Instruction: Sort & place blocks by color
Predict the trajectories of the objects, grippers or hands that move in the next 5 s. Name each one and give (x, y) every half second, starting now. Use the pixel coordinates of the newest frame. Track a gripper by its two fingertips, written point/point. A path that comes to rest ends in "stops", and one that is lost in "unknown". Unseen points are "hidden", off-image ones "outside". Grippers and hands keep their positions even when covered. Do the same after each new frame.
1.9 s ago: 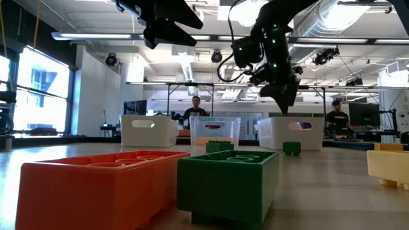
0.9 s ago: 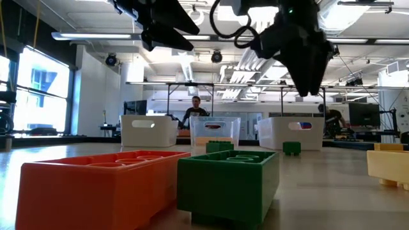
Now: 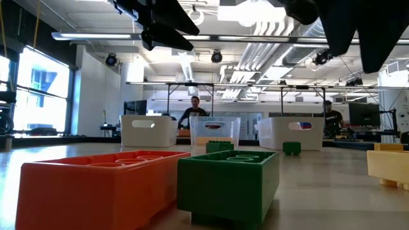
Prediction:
yellow toy brick: (401, 168) (401, 168) (401, 168) (369, 158) (328, 146) (288, 125) (249, 103) (223, 101) (219, 127) (218, 137) (218, 137)
robot's left gripper: (194, 48)/(199, 35) (194, 46)/(198, 33) (193, 44)/(198, 30) (193, 45)/(197, 31) (188, 55)/(193, 44) (174, 73)/(180, 69) (166, 79)/(172, 76) (167, 80)/(173, 75) (166, 81)/(172, 74) (163, 83)/(169, 77) (162, 84)/(167, 78)
robot's right gripper: (339, 57)/(370, 72) (386, 80)/outside (407, 148)/outside outside (327, 165)/(338, 164) (259, 113)/(265, 112) (226, 90)/(231, 89) (216, 100)/(221, 99) (221, 119)/(230, 117) (221, 100)/(230, 98) (253, 94)/(256, 90)

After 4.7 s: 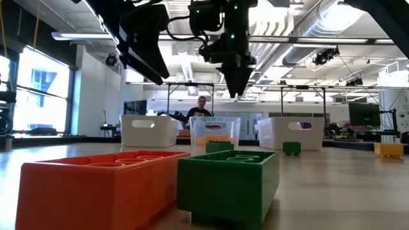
green toy brick: (292, 148) (292, 148) (292, 148) (292, 148) (292, 148) (292, 148) (292, 148) (292, 148) (286, 141) (266, 111) (245, 59)
robot's left gripper: (163, 83)/(168, 78) (162, 84)/(168, 78) (164, 83)/(169, 77) (164, 82)/(171, 76) (164, 82)/(171, 76) (165, 82)/(171, 76) (165, 81)/(172, 75) (165, 82)/(172, 75) (165, 82)/(172, 75) (165, 81)/(172, 76) (174, 74)/(181, 66)
robot's right gripper: (233, 98)/(239, 95) (265, 98)/(264, 92) (305, 107)/(297, 98) (315, 123)/(293, 117) (298, 130)/(275, 124) (308, 137)/(283, 130) (302, 140)/(277, 133) (304, 152)/(279, 146) (295, 151)/(285, 147) (259, 113)/(254, 110) (239, 58)/(239, 57)

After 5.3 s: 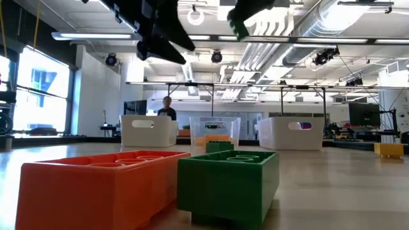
green toy brick: (238, 27) hidden hidden hidden hidden hidden (198, 33) (182, 59) (165, 84) (158, 97) (158, 109)
robot's left gripper: (186, 62)/(194, 51) (214, 16)/outside outside outside outside outside (216, 5)/outside (181, 72)/(185, 71) (162, 91)/(167, 90) (156, 105)/(161, 105) (154, 119)/(160, 119)
robot's right gripper: (232, 20)/(234, 23) outside outside outside outside outside outside outside outside/(237, 5) (262, 6)/(271, 23) outside/(323, 21)

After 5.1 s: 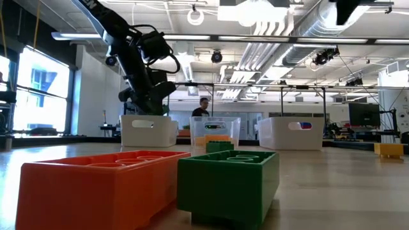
robot's right gripper: (344, 0)/(341, 23) outside outside outside outside outside outside outside outside outside outside

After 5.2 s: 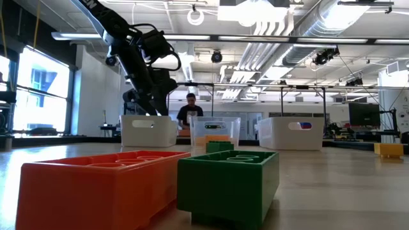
yellow toy brick: hidden hidden (264, 101) (243, 93) (229, 84) (227, 82) (228, 84) (224, 105) (220, 124) (219, 134) (219, 139)
robot's left gripper: (157, 118)/(166, 117) (161, 117)/(169, 117) (168, 115)/(173, 116) (166, 108)/(172, 110) (161, 96)/(163, 94) (172, 112)/(175, 111) (173, 124)/(178, 127) (176, 124)/(182, 125) (175, 122)/(181, 124) (170, 96)/(174, 93) (167, 88)/(169, 83)
robot's right gripper: outside outside (263, 103)/(267, 108) (228, 92)/(233, 94) (218, 78)/(223, 80) (219, 79)/(224, 81) (220, 81)/(225, 82) (217, 99)/(222, 100) (214, 101)/(224, 102) (214, 87)/(224, 94) (244, 86)/(250, 95)

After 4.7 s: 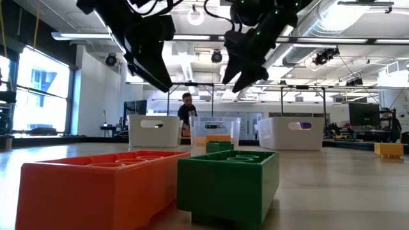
robot's left gripper: (168, 91)/(171, 87) (166, 87)/(167, 82) (165, 87)/(167, 82) (165, 87)/(167, 82) (167, 86)/(169, 80) (173, 82)/(176, 75) stops
robot's right gripper: (223, 84)/(232, 92) (266, 87)/(270, 96) (334, 82)/(328, 92) outside/(408, 79) outside outside outside outside outside outside outside

